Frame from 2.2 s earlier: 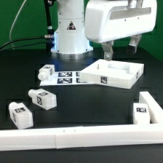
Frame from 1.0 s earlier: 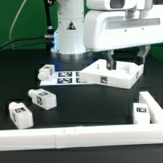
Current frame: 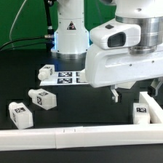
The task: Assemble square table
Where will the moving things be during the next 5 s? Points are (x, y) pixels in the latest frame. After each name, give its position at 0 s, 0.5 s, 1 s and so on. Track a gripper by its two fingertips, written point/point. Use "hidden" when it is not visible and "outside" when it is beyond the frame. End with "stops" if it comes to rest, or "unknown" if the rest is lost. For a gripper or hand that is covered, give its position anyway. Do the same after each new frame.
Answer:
white table leg: (141, 115) (141, 115) (140, 115) (137, 115) (126, 114) (127, 114) (127, 114) (126, 114) (118, 108) (102, 87) (112, 79)
gripper: (120, 101)/(149, 95) (124, 112)/(155, 107) (122, 117)/(153, 112) (115, 122)/(146, 116) (107, 123)/(137, 117) (111, 123)/(141, 117) (107, 117)/(138, 114) (109, 117)/(135, 115) (115, 116)/(128, 115) (95, 85)/(107, 84) (114, 75)/(125, 74)

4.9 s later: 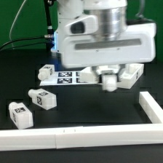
white table leg: (109, 81) (125, 72) (90, 72) (71, 78) (58, 84) (59, 86) stops
gripper: (104, 81)/(116, 80) (120, 73)/(131, 73) (85, 74)/(95, 73) (70, 80)/(80, 78) (52, 86)/(62, 85) (51, 87)/(66, 85) (65, 68)/(88, 65) (76, 70)/(97, 66) (92, 69)/(112, 65) (99, 85)/(114, 79) (98, 85)/(113, 80)

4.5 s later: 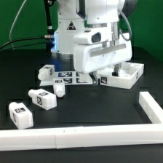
white square tabletop: (113, 73) (113, 73) (112, 70) (112, 62) (114, 63) (116, 72) (114, 79) (111, 92) (109, 103) (111, 107) (114, 111)
gripper: (99, 85)/(114, 79) (98, 85)/(113, 80) (97, 80)/(99, 79) (87, 59)/(89, 59) (85, 71)/(86, 70) (83, 75)/(85, 74) (73, 86)/(75, 86) (71, 91)/(73, 90) (69, 108)/(71, 108) (69, 109)/(72, 109) (75, 114)/(78, 114)

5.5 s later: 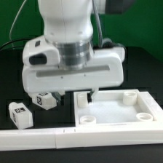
white table leg: (59, 87) (59, 87) (59, 87) (59, 87) (60, 86) (67, 83) (89, 71) (94, 72) (93, 73) (97, 74) (93, 79)
gripper: (66, 104)/(85, 102) (62, 93)/(90, 89) (56, 78)/(81, 74) (53, 80)/(78, 76) (50, 89)/(73, 86) (57, 88)/(68, 87) (82, 74)/(92, 72) (91, 75)/(97, 71) (92, 75)/(96, 71) (100, 76)/(97, 71) (101, 80)/(93, 76)

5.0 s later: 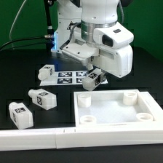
white table leg: (93, 79) (90, 80) (89, 83) stops
gripper: (101, 80)/(93, 76) (96, 82)/(87, 79) (94, 84)/(85, 81) (99, 78)/(80, 71) (119, 73)/(97, 68) (126, 73)/(105, 69) (113, 76)/(98, 72) (110, 74)/(102, 73) (96, 67)/(105, 71) (90, 67)/(107, 74) (81, 70)/(103, 78)

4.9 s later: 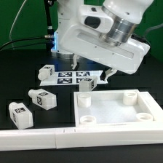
white table leg: (88, 84) (88, 84) (88, 84) (88, 84) (88, 84) (88, 84) (88, 84) (88, 84) (88, 84) (90, 76) (93, 65)
gripper: (76, 70)/(100, 78) (84, 70)/(108, 79) (77, 72)/(98, 81) (72, 77)/(96, 80) (69, 74)/(92, 78) (75, 69)/(96, 74) (76, 73)/(97, 76) (76, 76)/(97, 80) (79, 80)/(99, 84) (85, 80)/(94, 82) (95, 60)/(105, 60)

